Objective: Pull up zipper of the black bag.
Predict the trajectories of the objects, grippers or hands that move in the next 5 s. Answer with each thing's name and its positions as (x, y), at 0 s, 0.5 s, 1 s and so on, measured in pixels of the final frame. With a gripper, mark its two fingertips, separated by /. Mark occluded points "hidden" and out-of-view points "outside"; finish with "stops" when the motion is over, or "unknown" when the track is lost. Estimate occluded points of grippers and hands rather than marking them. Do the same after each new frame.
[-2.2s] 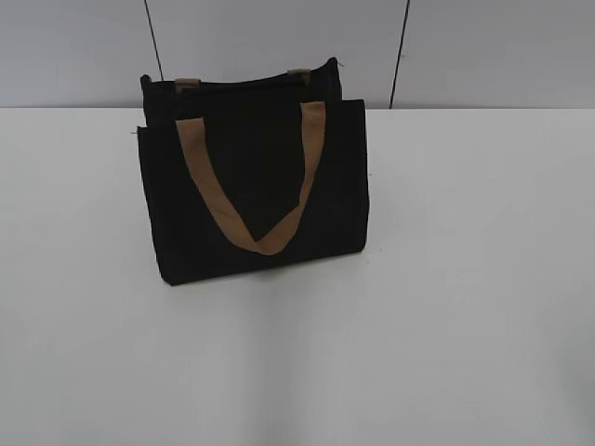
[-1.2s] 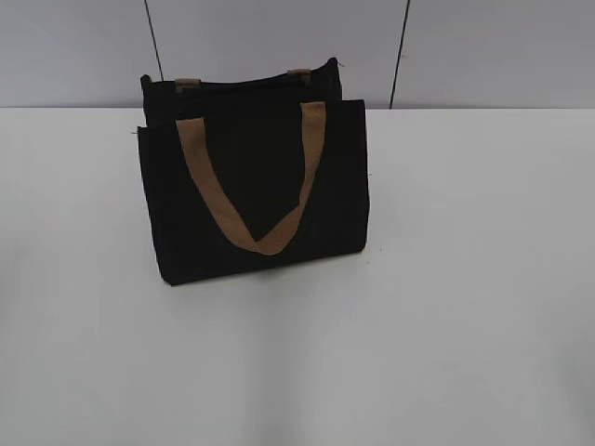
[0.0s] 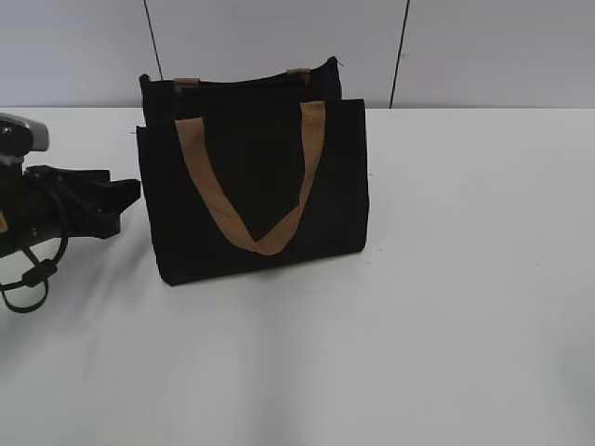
robot's left gripper: (108, 177)/(134, 187) (138, 167)/(160, 181) (164, 181)/(181, 193) (164, 174)/(168, 176) (120, 103)/(122, 104) (91, 59)/(93, 60) (94, 85)/(100, 87) (89, 124)/(118, 139) (126, 186)/(158, 200) (163, 207)/(189, 220) (177, 199)/(195, 208)

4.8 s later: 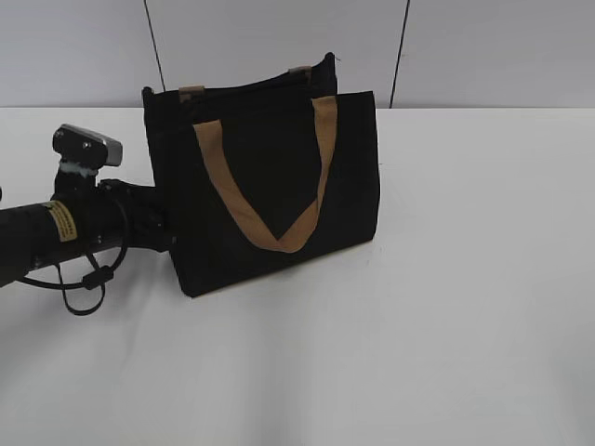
metal zipper pull with ring: hidden hidden (143, 151) (141, 132) (139, 113) (133, 102) (136, 100) (137, 100) (136, 94) (149, 85) (152, 80)
robot's left gripper: (172, 195)/(193, 205) (184, 208)/(195, 213) (160, 179)/(161, 180) (102, 104)/(104, 105) (88, 86)/(90, 87) (91, 71)/(93, 72) (92, 64)/(94, 65) (92, 62)/(95, 63) (95, 50)/(97, 51) (114, 47)/(116, 48) (111, 38)/(113, 39)
robot's right gripper: outside outside outside outside outside (448, 103)/(471, 83) (292, 105)/(309, 75) (155, 112)/(178, 89) (135, 116)/(157, 102) (141, 110)/(165, 98) (146, 96)/(171, 87)

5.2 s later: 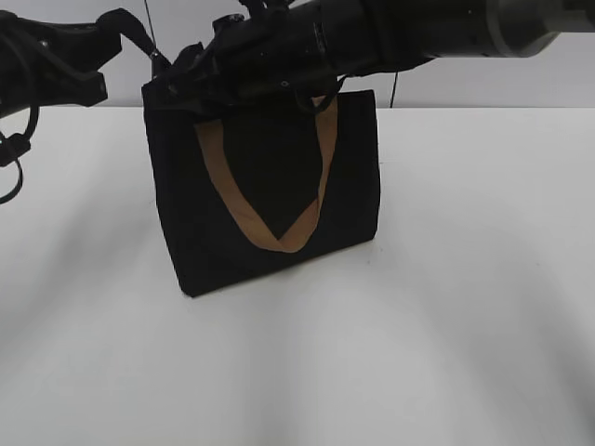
metal zipper pull with ring: (153, 78) (156, 81) (162, 85) (204, 81) (269, 72) (322, 65) (319, 76) (316, 87) stops
robot's left gripper: (110, 37)/(113, 37) (103, 72)/(105, 73) (89, 112)/(91, 112) (81, 128)/(83, 128) (75, 140)/(77, 141) (59, 134)/(62, 135) (70, 130)/(105, 137) outside/(48, 177) outside outside outside
robot's right gripper: (156, 92)/(168, 87) (159, 94)/(159, 94) (169, 81)/(169, 81) (226, 68)/(226, 68) (291, 60)/(291, 60) (347, 60)/(347, 60) (323, 66)/(342, 59) (375, 94)/(414, 86) (422, 156)/(463, 150) (556, 295)/outside outside

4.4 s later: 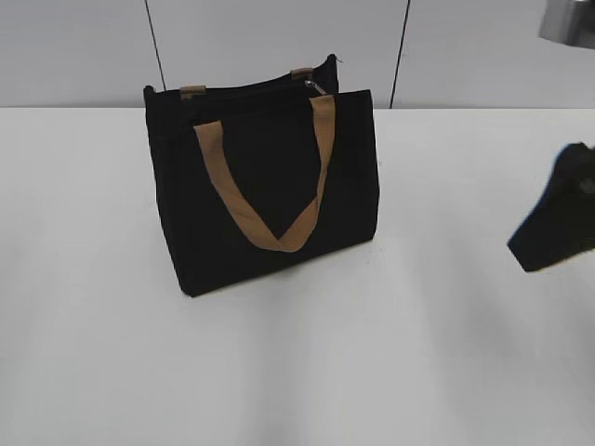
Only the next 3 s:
robot's right gripper: (520, 265)/(564, 248) outside outside stops

